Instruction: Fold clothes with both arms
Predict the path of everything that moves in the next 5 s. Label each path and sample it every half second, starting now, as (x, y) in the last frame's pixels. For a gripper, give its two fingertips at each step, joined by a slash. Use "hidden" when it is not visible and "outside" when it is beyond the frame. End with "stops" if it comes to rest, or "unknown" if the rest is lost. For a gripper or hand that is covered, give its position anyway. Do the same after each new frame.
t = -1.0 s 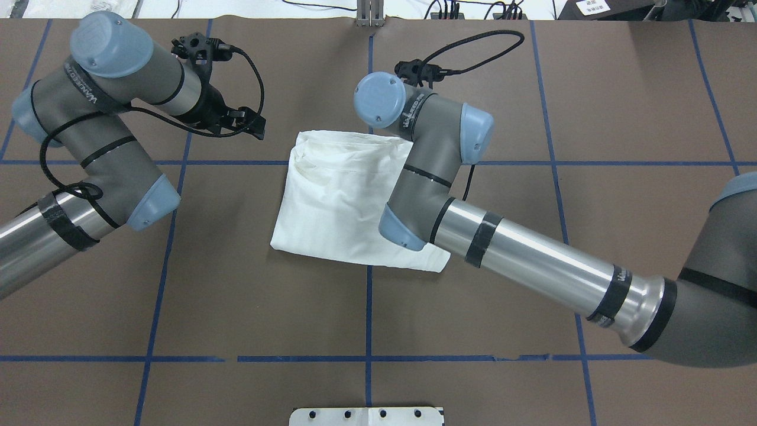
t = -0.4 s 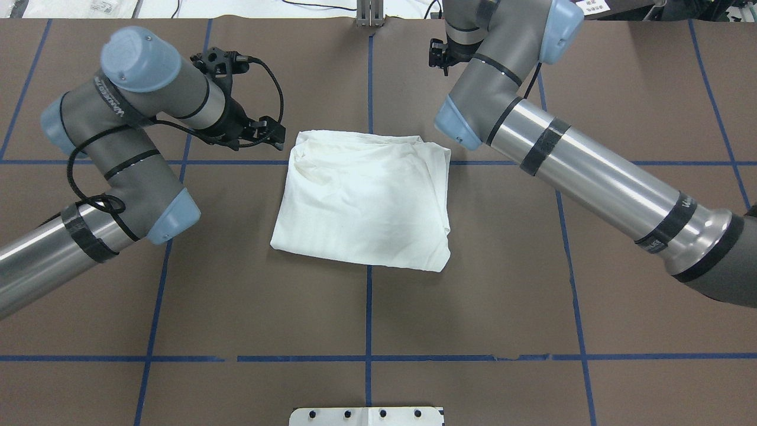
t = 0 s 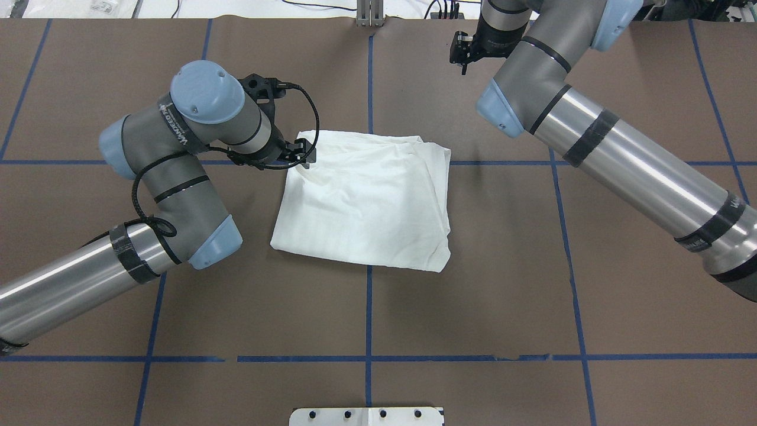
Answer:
robot's left gripper: (264, 164)/(306, 164) (269, 164)/(309, 164) (270, 160)/(310, 159) (264, 127)/(305, 125) (223, 81)/(266, 85) (112, 50)/(158, 66) outside/(1, 85) outside outside outside outside
robot's right gripper: (465, 71)/(510, 72) (471, 75)/(515, 76) (472, 76)/(516, 77) (475, 80)/(519, 80) (534, 79)/(578, 74) (668, 83)/(711, 66) outside outside outside outside outside

